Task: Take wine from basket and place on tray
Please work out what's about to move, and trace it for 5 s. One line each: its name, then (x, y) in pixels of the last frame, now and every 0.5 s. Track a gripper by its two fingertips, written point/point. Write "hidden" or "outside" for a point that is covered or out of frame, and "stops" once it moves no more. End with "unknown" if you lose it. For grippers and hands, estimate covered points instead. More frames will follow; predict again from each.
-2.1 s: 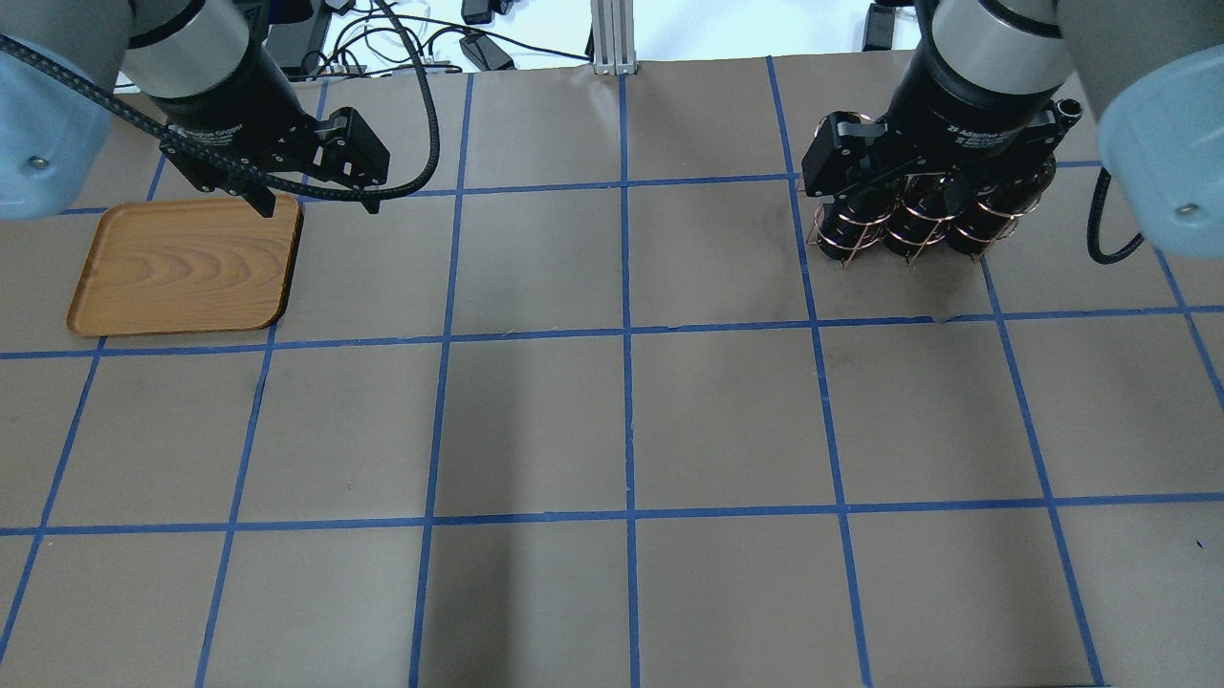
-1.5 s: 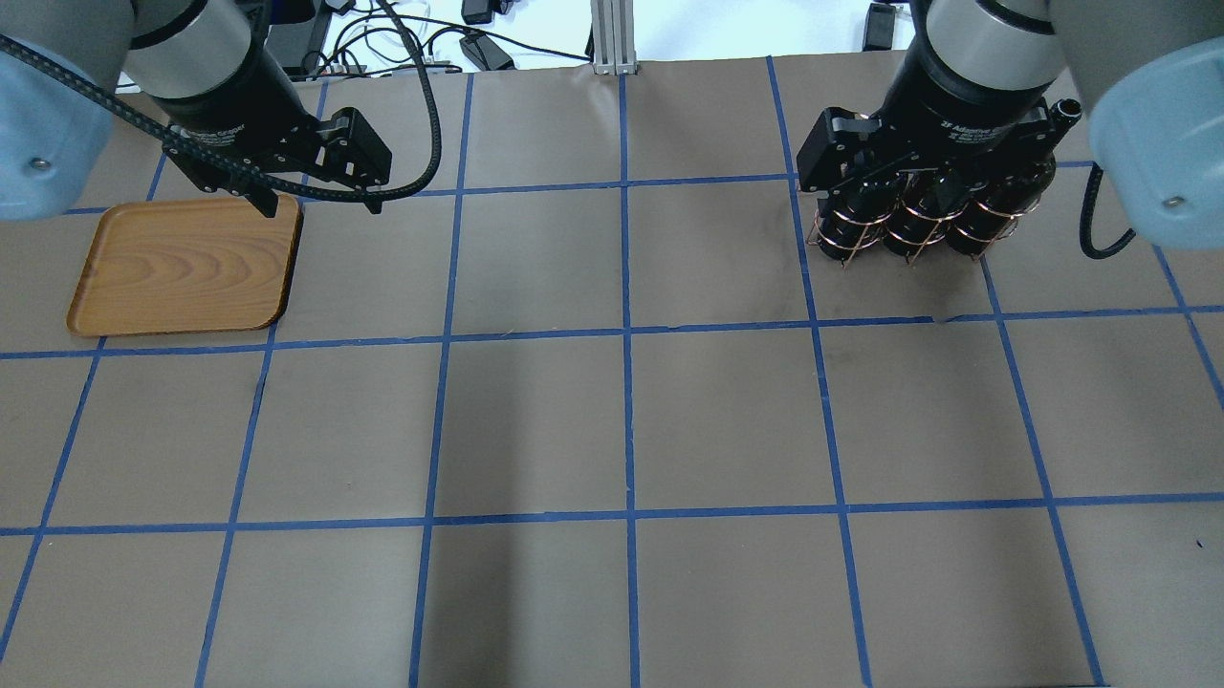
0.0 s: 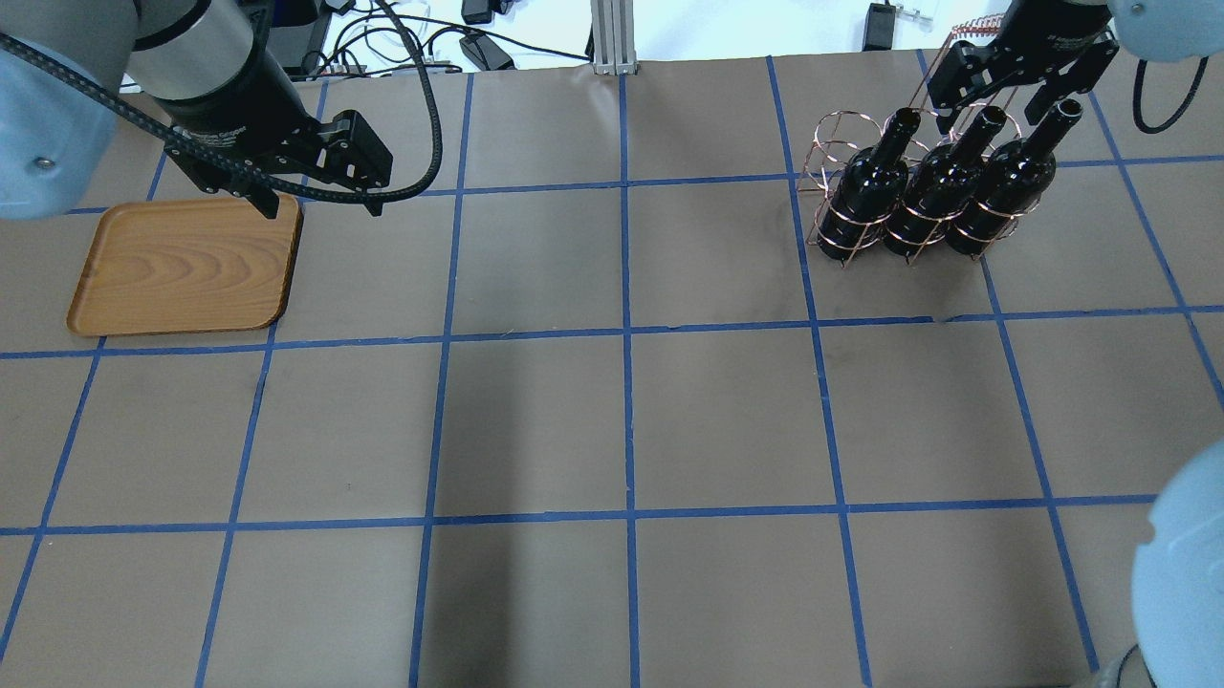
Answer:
dark wine bottle: (943, 185) (943, 185) (953, 169) (985, 147) (962, 175) (826, 229) (682, 274) (571, 311) (503, 324) (479, 328) (455, 332)
robot's left gripper: (278, 210)/(374, 207) (277, 210)/(373, 208) (278, 211)/(375, 208) (279, 211)/(375, 209) (271, 208)/(368, 205) (258, 206)/(355, 202) (203, 204)/(300, 194) (174, 194)/(270, 187) (169, 193)/(265, 188) (167, 195)/(263, 190) (151, 195)/(246, 191)
robot's right gripper: (948, 125)/(1032, 117) (952, 135)/(1011, 129) (982, 102)/(1012, 100) (1040, 19)/(1077, 15) (1013, 94)/(1053, 93) (838, 157)/(874, 161) (668, 208)/(701, 217) (543, 261)/(571, 275) (471, 265)/(496, 282) (436, 267)/(459, 286) (428, 266)/(457, 288)

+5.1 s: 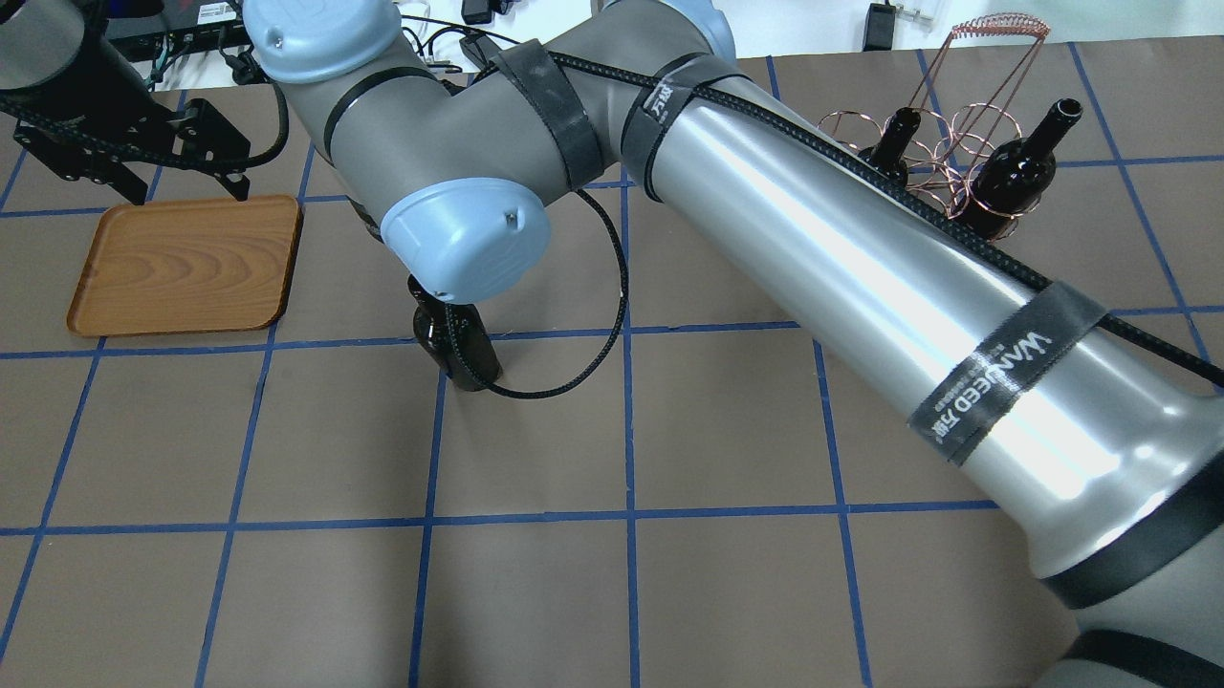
robot's left gripper: (145, 196)/(240, 191) (127, 199)/(222, 194) (137, 203)/(232, 197) (208, 208)/(301, 201) (331, 245)/(423, 240) (368, 285)/(456, 282) (376, 301)/(458, 300) (392, 310)/(447, 310) (412, 309)/(430, 309) (415, 295)/(416, 295) (379, 293)/(443, 293)
robot's right gripper: (426, 263)/(458, 288) (409, 230)/(480, 282) (516, 193)/(613, 229) (682, 172)/(799, 189) (750, 158)/(872, 159) (819, 162)/(941, 146) (865, 146)/(988, 131) (864, 122)/(987, 111) (900, 101)/(1026, 96) (890, 119)/(1015, 118) (876, 135)/(1002, 138)

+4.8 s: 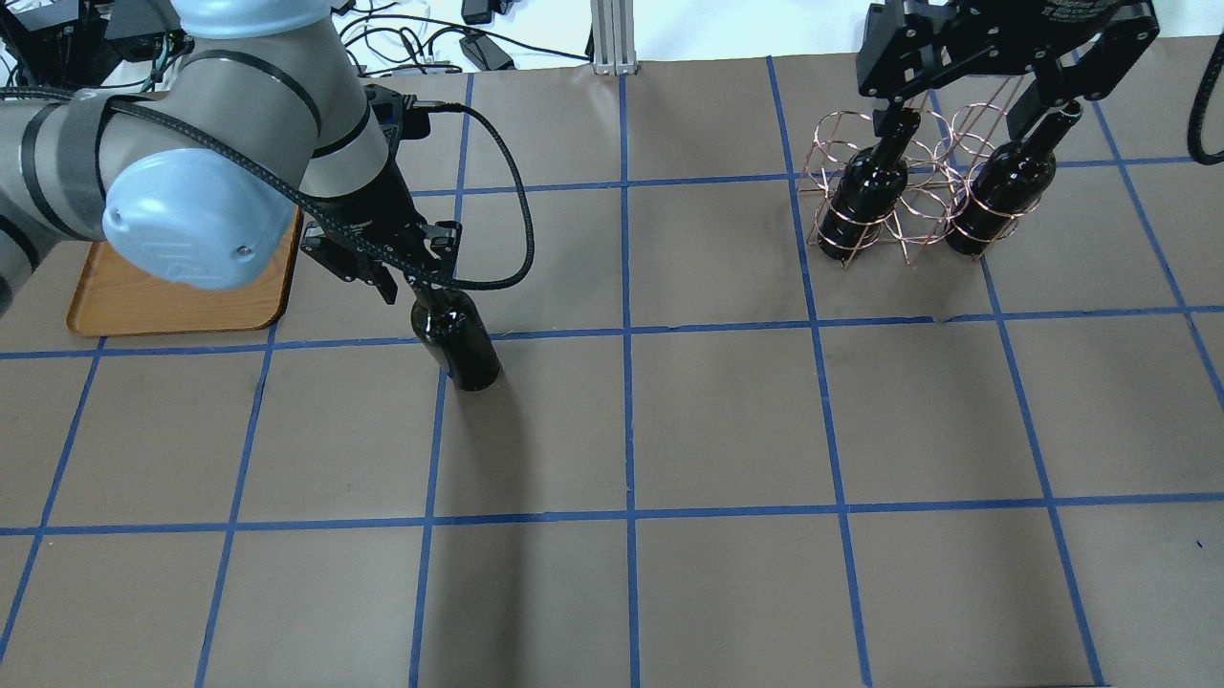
dark wine bottle: (451, 333) (451, 333) (450, 331) (445, 328) (393, 293) (290, 227) (191, 200) (149, 210) stops
robot's left gripper: (395, 296)/(432, 296) (367, 288)/(451, 288) (377, 287)/(449, 286) (401, 291)/(431, 291) (362, 247)/(393, 249) (235, 164)/(267, 168) (102, 140)/(132, 145) (50, 157)/(76, 162) (46, 167)/(72, 172) (55, 173)/(80, 177) (23, 156)/(82, 167)

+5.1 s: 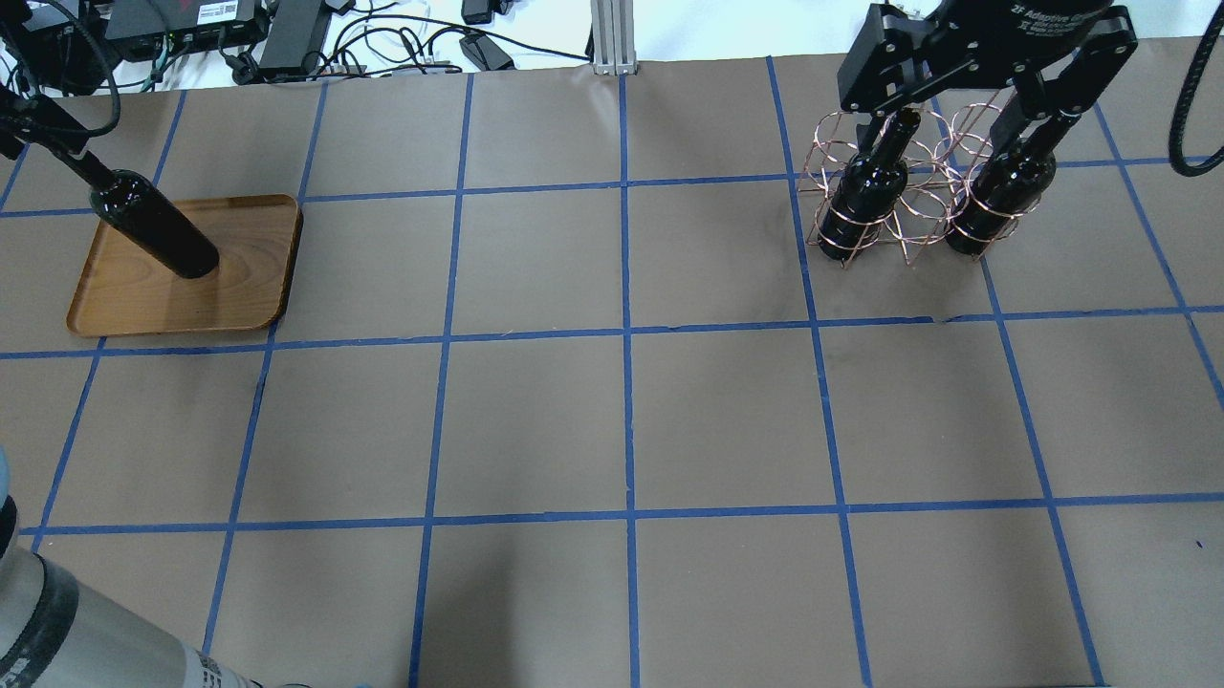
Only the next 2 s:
robot's left gripper: (17, 152)/(82, 164) (15, 127)/(99, 140) (113, 144)/(210, 143) (175, 162)/(279, 155) (203, 188)/(308, 181)

